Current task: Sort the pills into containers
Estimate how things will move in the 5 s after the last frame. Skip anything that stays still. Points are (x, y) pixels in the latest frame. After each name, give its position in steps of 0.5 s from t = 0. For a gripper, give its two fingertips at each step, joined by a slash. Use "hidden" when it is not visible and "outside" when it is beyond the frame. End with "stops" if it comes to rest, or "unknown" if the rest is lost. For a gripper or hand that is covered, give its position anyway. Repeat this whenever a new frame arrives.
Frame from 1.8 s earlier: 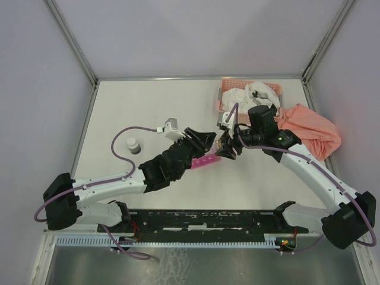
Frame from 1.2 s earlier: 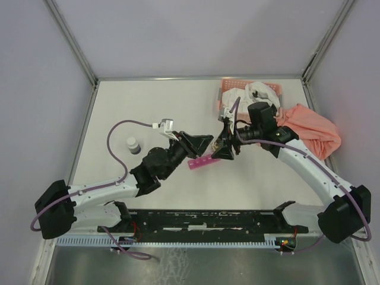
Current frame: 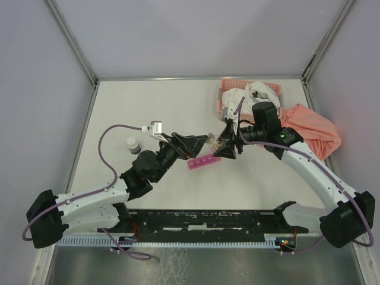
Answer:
robot's left gripper: (195, 136)/(206, 135) (204, 137)/(216, 131) (208, 137)/(214, 133) (206, 138)/(212, 136) (207, 135)/(211, 138) (186, 132)/(194, 139) (194, 136)/(204, 135) (202, 138)/(210, 134) (205, 139)/(212, 136) (207, 139)/(212, 137) (205, 133)/(210, 135)

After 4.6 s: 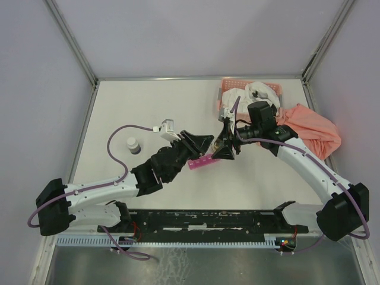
clear bottle of yellow pills: (213, 144) (210, 139) (211, 141) (212, 142) (212, 143) (207, 146) (179, 142) hidden hidden (153, 121) (153, 121)
robot's left gripper: (207, 139)/(213, 136) (203, 133)/(211, 136) (189, 134)/(200, 134) (202, 136)/(213, 134) (207, 136)/(212, 135) (200, 138)/(205, 138) (170, 134)/(178, 133) (143, 121)/(150, 118) (140, 116)/(147, 113) (138, 114)/(155, 108) (173, 133)/(188, 138)
robot's right gripper: (212, 156)/(212, 146) (208, 153)/(208, 143) (211, 155)/(211, 145) (211, 155)/(211, 145) (211, 155)/(212, 145) (212, 158)/(213, 142) (215, 158)/(217, 139) (216, 158)/(218, 139) (216, 157)/(219, 138) (217, 156)/(220, 138) (218, 149)/(223, 132)

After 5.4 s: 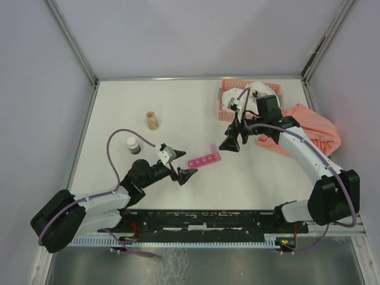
pink pill organizer: (204, 160) (204, 160) (204, 160) (205, 160) (205, 160) (208, 164) (210, 168) stops
robot's left gripper: (186, 152)/(197, 168) (192, 159)/(199, 178) (195, 158)/(202, 174) (197, 158)/(202, 169) (198, 159)/(202, 168) (201, 162)/(203, 171) (204, 166)/(205, 175) stops
robot's right gripper: (219, 147)/(225, 134) (222, 149)/(228, 136) (222, 149)/(228, 137) (222, 150)/(228, 139) (221, 150)/(227, 143) (223, 150)/(227, 147) (226, 152)/(227, 152) (224, 152)/(225, 152) stops

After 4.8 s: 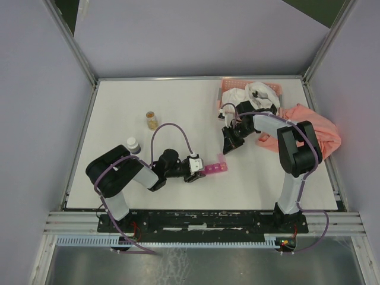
robot's right gripper: (224, 153)/(224, 153) (222, 154)/(222, 153) (221, 156)/(222, 156) (223, 161)/(223, 160) (223, 167)/(224, 166) (224, 165)/(224, 164) (223, 164)/(224, 164) (223, 168)/(224, 167) (224, 165)/(224, 164) (225, 168)/(225, 167) (223, 165)/(224, 164)

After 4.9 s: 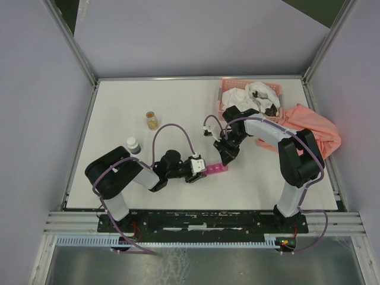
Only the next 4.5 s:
robot's left gripper: (204, 167)/(206, 175) (204, 167)/(206, 175) (204, 166)/(206, 175) (203, 153)/(210, 170) (187, 139)/(198, 152) (169, 119)/(180, 122) (155, 112)/(167, 116) (156, 113)/(169, 118) (152, 116)/(165, 122) (150, 116)/(163, 123)
robot's right gripper: (223, 165)/(224, 164) (223, 170)/(223, 170) (222, 164)/(223, 164) (223, 159)/(224, 157) (232, 146)/(237, 135) (243, 123)/(261, 108) (252, 115)/(273, 100) (254, 115)/(275, 102) (258, 116)/(281, 103) (261, 114)/(285, 102)

